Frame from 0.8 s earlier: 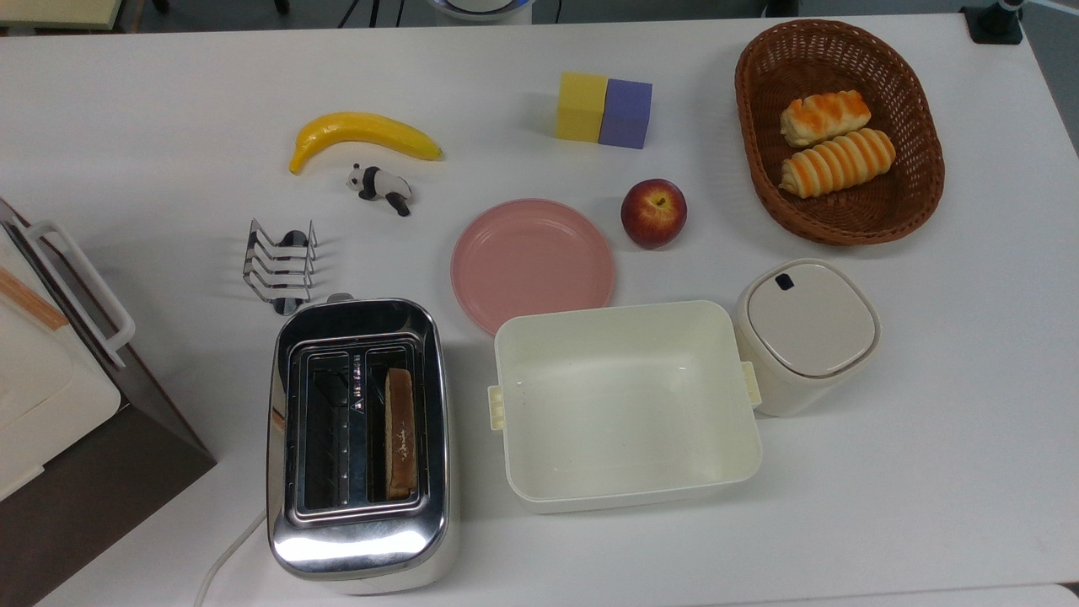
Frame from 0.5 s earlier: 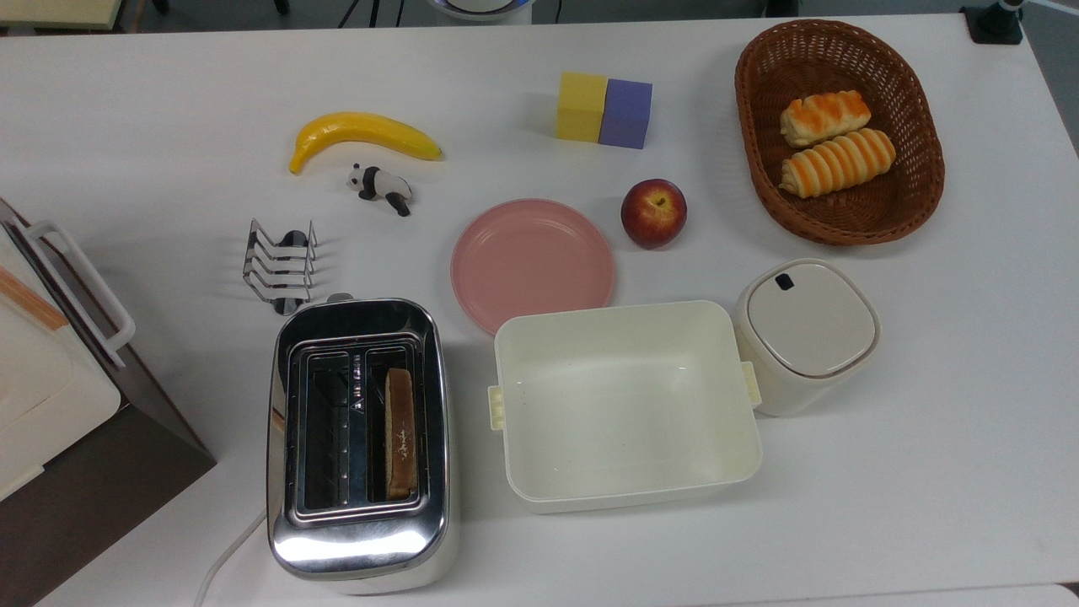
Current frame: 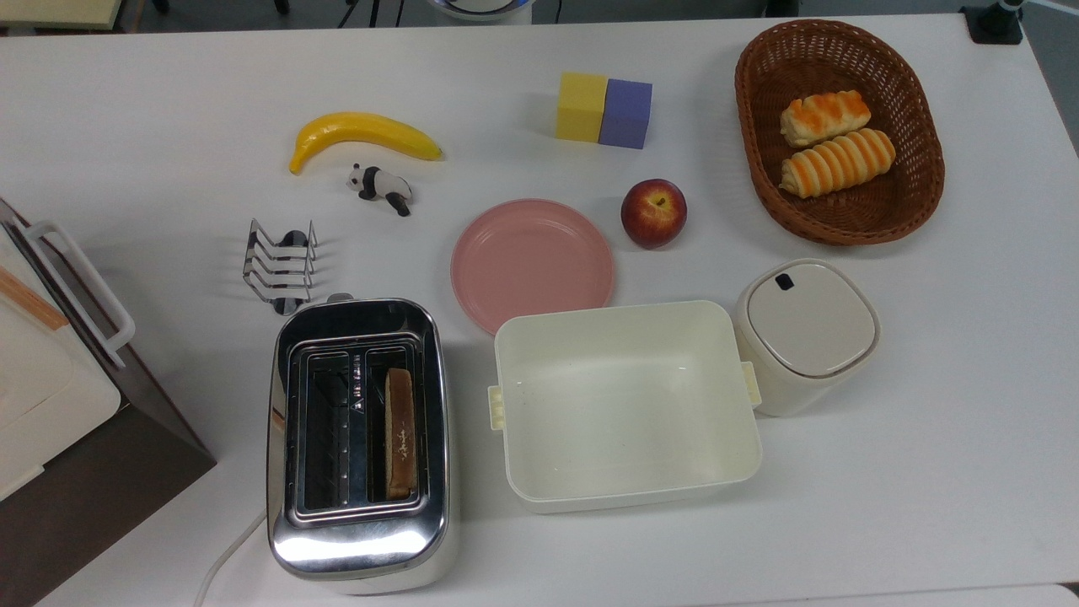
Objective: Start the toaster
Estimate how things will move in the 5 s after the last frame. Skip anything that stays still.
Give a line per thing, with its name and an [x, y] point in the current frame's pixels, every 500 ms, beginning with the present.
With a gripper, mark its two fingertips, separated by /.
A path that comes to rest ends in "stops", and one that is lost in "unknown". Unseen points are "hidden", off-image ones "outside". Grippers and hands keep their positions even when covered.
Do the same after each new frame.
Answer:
gripper: [352, 1]/outside [388, 33]/[389, 33] [382, 175]/[382, 175] [340, 241]/[341, 241] [323, 287]/[323, 287] [326, 292]/[326, 292] [330, 296]/[330, 296] [336, 302]/[337, 302] [340, 307]/[341, 307] [343, 318]/[343, 318] [347, 326]/[348, 326]

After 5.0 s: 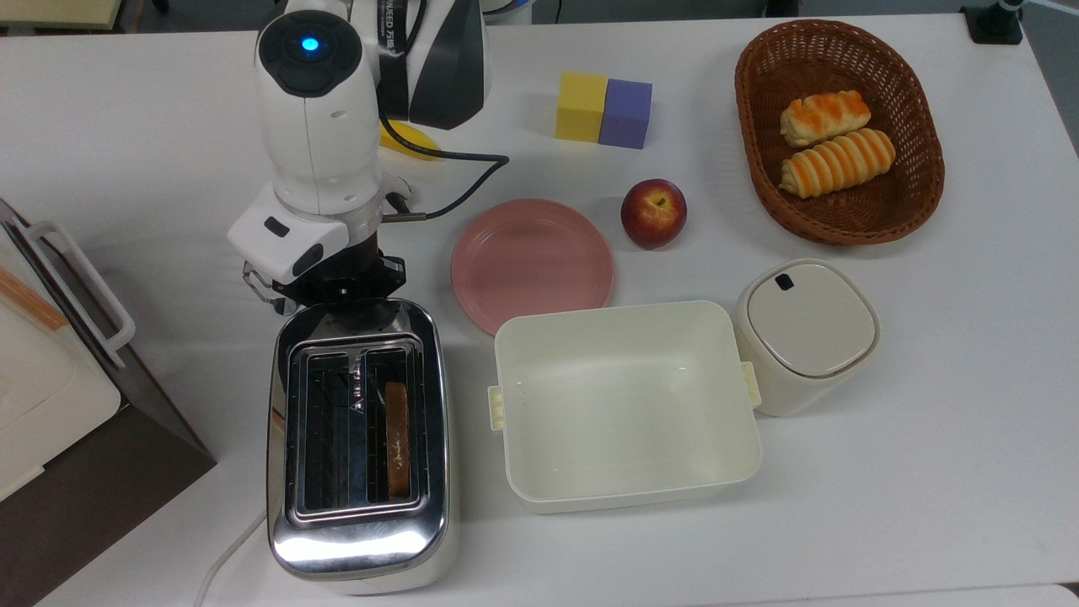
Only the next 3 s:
gripper: [347, 326]/[348, 326] [347, 327]/[348, 327] [339, 320]/[340, 320] [316, 219]/[317, 219] [317, 119]/[318, 119] [337, 50]/[340, 50] [336, 45]/[382, 44]

